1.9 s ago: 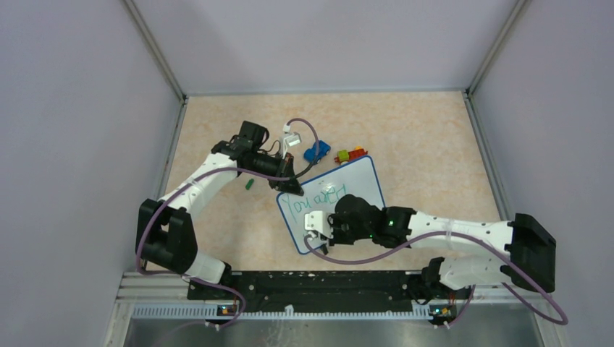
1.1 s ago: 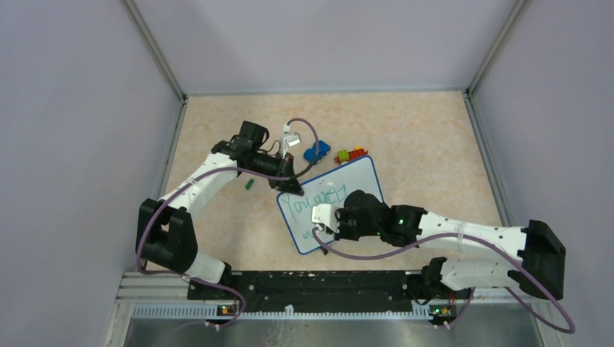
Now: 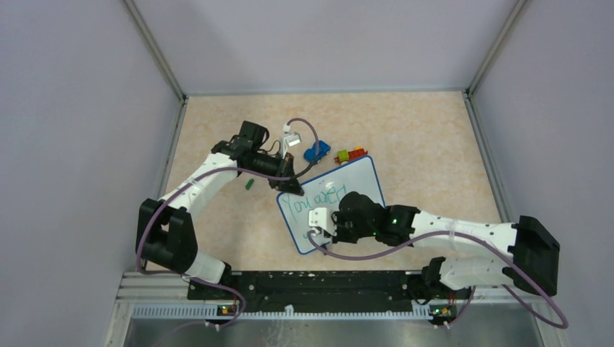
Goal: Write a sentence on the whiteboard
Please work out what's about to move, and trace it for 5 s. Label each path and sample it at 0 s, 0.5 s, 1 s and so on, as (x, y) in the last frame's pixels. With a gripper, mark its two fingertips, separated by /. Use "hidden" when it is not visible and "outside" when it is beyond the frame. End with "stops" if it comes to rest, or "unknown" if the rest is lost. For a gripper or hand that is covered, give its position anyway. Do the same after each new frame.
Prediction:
green marker: (321, 233) (324, 230) (326, 226) (326, 226) (328, 227) (329, 227) (329, 226) (329, 229) (329, 226) (333, 223) (334, 221)
robot's right gripper: (331, 232)/(331, 230) (334, 229)/(334, 227) (334, 227)/(334, 225) (333, 226)/(333, 224) (336, 228)/(336, 226) (337, 225)/(337, 223) (336, 223)/(336, 221) (338, 231)/(338, 229) (338, 229)/(339, 227) (340, 225)/(340, 223) (340, 223)/(341, 221)

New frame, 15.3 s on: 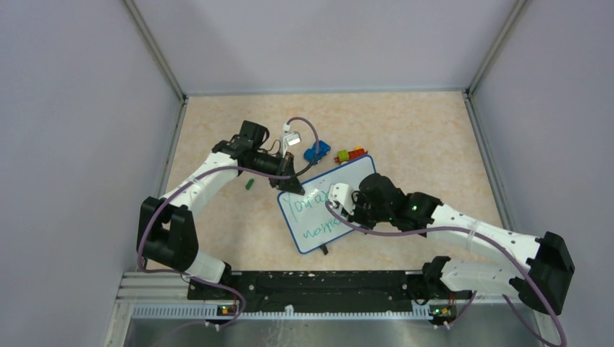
green marker: (342, 209) (347, 206) (347, 208) (348, 210) (349, 214) (350, 213) (352, 208) (354, 204) (359, 205) (365, 199) (364, 201)
robot's right gripper: (350, 216)/(351, 214) (351, 214)/(352, 212) (354, 214)/(354, 212) (356, 215)/(357, 213) (361, 223)/(362, 221) (361, 222)/(362, 220) (360, 217)/(360, 215) (362, 215)/(362, 213) (366, 214)/(366, 212) (371, 210)/(372, 208) (370, 210)/(371, 208)

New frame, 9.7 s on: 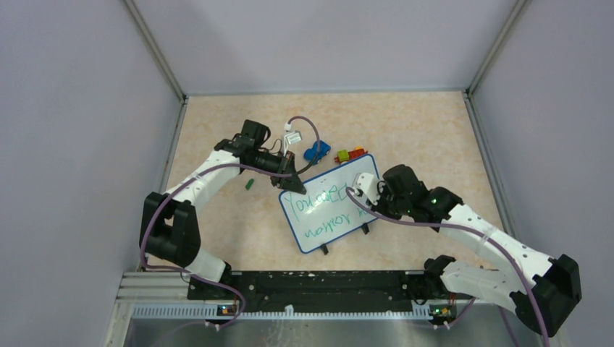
robot's right gripper: (380, 208)/(381, 206) (374, 207)/(375, 206) (380, 205)/(380, 203) (382, 208)/(382, 207) (384, 208)/(385, 207) (385, 203)/(385, 202) (387, 209)/(388, 207) (389, 199)/(390, 197) (389, 202)/(390, 200) (393, 206)/(394, 204) (393, 205)/(394, 204)

